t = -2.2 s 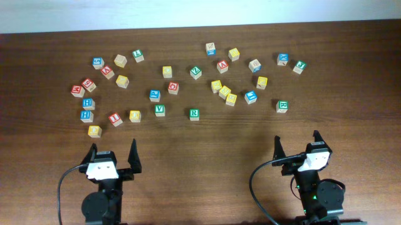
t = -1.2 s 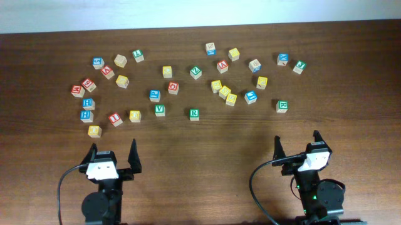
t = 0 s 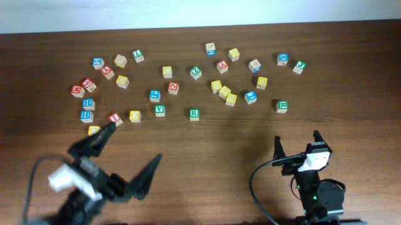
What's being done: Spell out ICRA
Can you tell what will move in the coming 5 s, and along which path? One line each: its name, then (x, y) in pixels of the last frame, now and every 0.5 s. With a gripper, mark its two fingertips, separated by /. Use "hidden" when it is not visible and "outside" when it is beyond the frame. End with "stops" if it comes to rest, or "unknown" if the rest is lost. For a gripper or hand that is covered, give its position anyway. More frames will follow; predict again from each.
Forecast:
red letter I block: (115, 119) (115, 119) (115, 119) (115, 119) (115, 119) (117, 118) (115, 114) (112, 111) (115, 110) (142, 125) (170, 139)
robot's left gripper: (114, 122)/(153, 149) (132, 81)/(159, 83) (84, 117)/(113, 98) (108, 124)/(125, 114) (110, 118)/(122, 112) (111, 122)/(123, 115) (113, 121)/(123, 116) (115, 120)/(121, 117) (110, 105)/(115, 102) (99, 84)/(104, 82) (168, 122)/(174, 123)

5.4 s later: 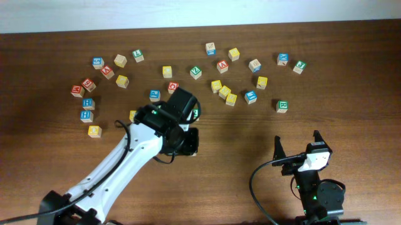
red letter I block: (192, 150) hidden hidden hidden hidden (174, 154) stops
robot's left gripper: (187, 149)/(193, 149) (177, 142)/(182, 142) (170, 137)/(176, 136) (171, 136)/(177, 135) (170, 139)/(175, 138) (169, 156)/(174, 156) (170, 158)/(176, 157) (169, 158)/(177, 157) (165, 160)/(179, 159) (156, 117)/(186, 114) (147, 114)/(180, 110)

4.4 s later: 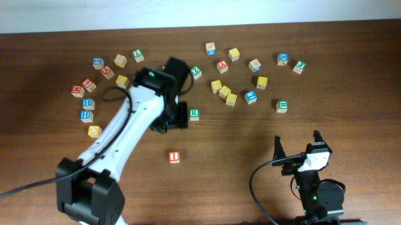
robot's left gripper: (164, 127)/(182, 126) (147, 112)/(181, 108) (146, 117)/(180, 113) (152, 110)/(185, 106) (151, 113)/(184, 109) (149, 112)/(180, 108) (143, 103)/(174, 99) (119, 108)/(150, 99) (119, 109)/(150, 100) (120, 109)/(150, 102) (116, 108)/(146, 102)

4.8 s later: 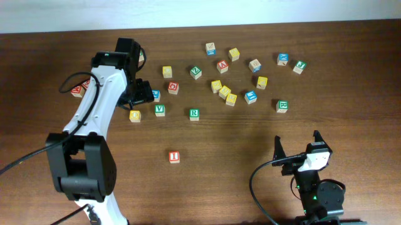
robot's left gripper: (115, 108)/(145, 101) (117, 108)/(147, 102) (137, 107)/(165, 105) (160, 105)/(189, 110) (127, 99)/(157, 96) (101, 110)/(129, 99) (120, 70)/(148, 63) (123, 41)/(156, 38) (149, 48)/(175, 48) (159, 66)/(177, 64) (161, 69)/(176, 67)

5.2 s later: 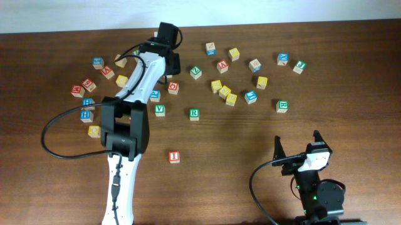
yellow letter C block: (167, 72) (167, 72) (167, 72) (166, 75) (167, 80) (160, 96) (177, 123) (193, 150) (200, 164) (195, 161) (189, 157)
robot's left gripper: (161, 68)/(173, 67) (163, 70)/(171, 69) (164, 70)/(170, 69) (164, 72)/(168, 72) (165, 77)/(171, 76) (159, 93)/(165, 92) (191, 126)/(197, 127) (203, 150)/(208, 151) (200, 160)/(205, 161) (188, 151)/(193, 151) (186, 154)/(191, 154)

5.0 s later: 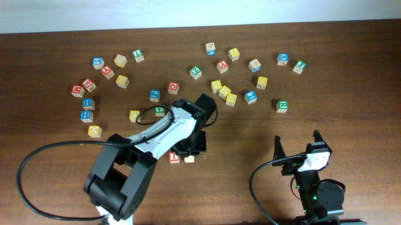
robot's left gripper: (186, 154)/(191, 154) (186, 153)/(191, 153) (186, 153)/(191, 153) (182, 155)/(188, 155) (185, 152)/(191, 152) (184, 153)/(191, 153) (182, 149)/(188, 148) (181, 142)/(187, 141) (183, 155)/(201, 151) (187, 158)/(199, 150) (188, 159)/(197, 152)

